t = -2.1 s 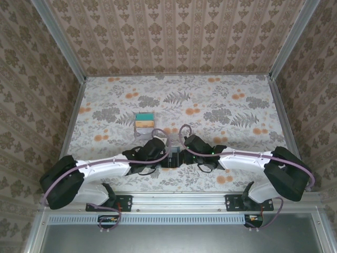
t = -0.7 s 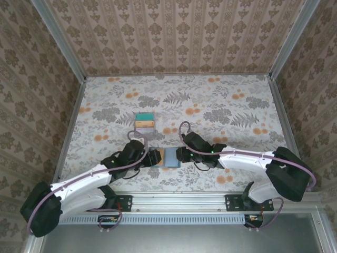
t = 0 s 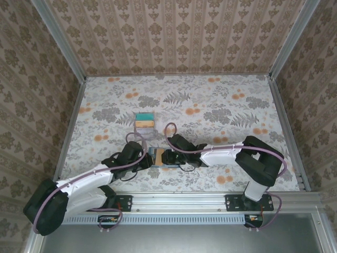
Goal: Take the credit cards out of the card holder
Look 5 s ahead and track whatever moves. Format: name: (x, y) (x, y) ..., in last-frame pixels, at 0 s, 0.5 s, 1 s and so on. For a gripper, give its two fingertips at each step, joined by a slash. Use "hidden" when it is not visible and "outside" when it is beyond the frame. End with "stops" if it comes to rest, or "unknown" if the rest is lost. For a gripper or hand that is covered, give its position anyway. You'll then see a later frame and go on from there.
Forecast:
orange credit card: (157, 157) (157, 157) (157, 157) (158, 155) (167, 155) (172, 151) (163, 139) (147, 124) (143, 120) (143, 121) (144, 123)
robot's left gripper: (151, 160)/(151, 160) (149, 162)/(149, 162) (149, 162)/(149, 162) (150, 162)/(150, 162) (148, 163)/(148, 163) (142, 162)/(149, 160) (128, 159)/(145, 155) (116, 161)/(134, 155) (109, 165)/(127, 158) stops
robot's right gripper: (163, 159)/(165, 159) (162, 159)/(165, 159) (161, 159)/(165, 159) (163, 157)/(163, 157) (171, 157)/(171, 157) (176, 152)/(176, 152) (169, 141)/(169, 140) (152, 125)/(152, 124) (146, 122)/(146, 122) (148, 120)/(148, 119) (149, 122)/(149, 122)

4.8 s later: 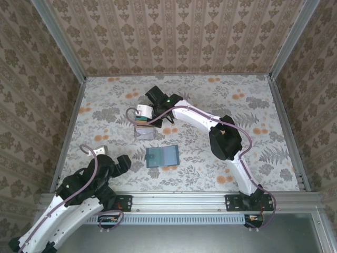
robot's left gripper: (109, 166)/(126, 159) (109, 166)/(127, 159) (114, 163)/(131, 157) (134, 160)/(144, 157) (145, 160)/(152, 158) (148, 162)/(154, 161) (150, 161)/(155, 160) (155, 160)/(160, 159) (159, 159)/(164, 158) (164, 157)/(169, 157) (157, 152)/(162, 151)
robot's right gripper: (149, 121)/(149, 121) (149, 125)/(150, 119) (150, 124)/(152, 118) (163, 129)/(168, 125) (177, 151)/(182, 150) (176, 155)/(180, 154) (177, 158)/(180, 157) stops

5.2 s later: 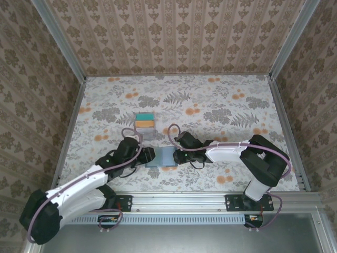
robot's left gripper: (148, 154)/(154, 152) (145, 161)/(151, 159) (152, 160)/(158, 158) (165, 157)/(171, 156) (162, 151)/(166, 150) (147, 156)/(148, 155) (147, 158)/(148, 158) stops
robot's right gripper: (175, 158)/(178, 157) (175, 158)/(178, 157) (175, 158)/(178, 157) (176, 158)/(180, 157) (180, 152)/(185, 152) (167, 148)/(171, 148) (158, 156)/(161, 156) (156, 157)/(160, 157) (156, 158)/(159, 158) (158, 158)/(158, 158) (163, 157)/(163, 157)

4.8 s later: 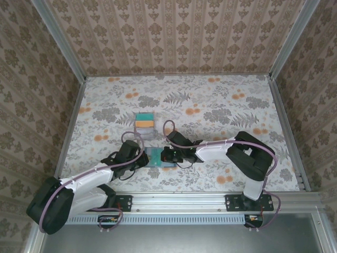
teal credit card: (156, 157) (156, 157) (155, 156) (164, 155) (161, 139) (149, 122) (142, 115) stops
robot's left gripper: (146, 159)/(147, 159) (147, 159)/(147, 159) (147, 159)/(147, 159) (145, 160)/(145, 160) (137, 161)/(146, 158) (128, 164)/(144, 158) (123, 165)/(139, 159) (117, 161)/(133, 155) (116, 162)/(133, 156) (116, 162)/(133, 156) (124, 162)/(137, 156)
robot's right gripper: (162, 158)/(162, 158) (161, 157)/(163, 157) (159, 156)/(159, 156) (168, 155)/(168, 155) (170, 146)/(170, 146) (152, 122)/(152, 121) (145, 116)/(145, 116) (147, 115)/(147, 115) (147, 117)/(147, 117) (147, 117)/(148, 111) (152, 116)/(156, 110)

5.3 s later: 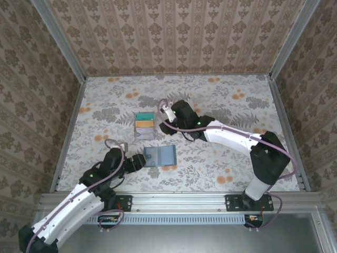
robot's left gripper: (132, 162)/(143, 158) (142, 161)/(150, 159) (145, 162)/(153, 160) (145, 161)/(153, 159) (145, 159)/(153, 158) (143, 160)/(152, 158) (144, 161)/(152, 159) (141, 159)/(150, 157) (145, 157)/(153, 156) (146, 157)/(159, 156) (146, 157)/(161, 156)
robot's right gripper: (162, 125)/(166, 121) (175, 156)/(180, 154) (173, 158)/(177, 157) (175, 158)/(177, 157) (174, 159)/(176, 159) stops

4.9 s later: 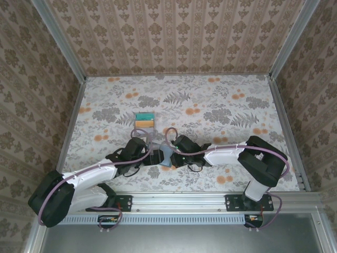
robot's left gripper: (146, 157)/(161, 156) (145, 155)/(160, 153) (141, 154)/(157, 152) (145, 154)/(160, 152) (157, 156)/(172, 156) (155, 150)/(166, 150) (144, 151)/(145, 150) (142, 157)/(143, 156) (146, 164)/(147, 164) (141, 163)/(143, 162) (143, 162)/(145, 162)
robot's right gripper: (172, 160)/(174, 160) (172, 161)/(174, 160) (172, 157)/(176, 156) (172, 158)/(177, 157) (177, 156)/(181, 155) (179, 153)/(183, 152) (162, 150)/(165, 150) (158, 152)/(161, 151) (159, 153)/(162, 153) (154, 154)/(157, 153) (156, 157)/(159, 157)

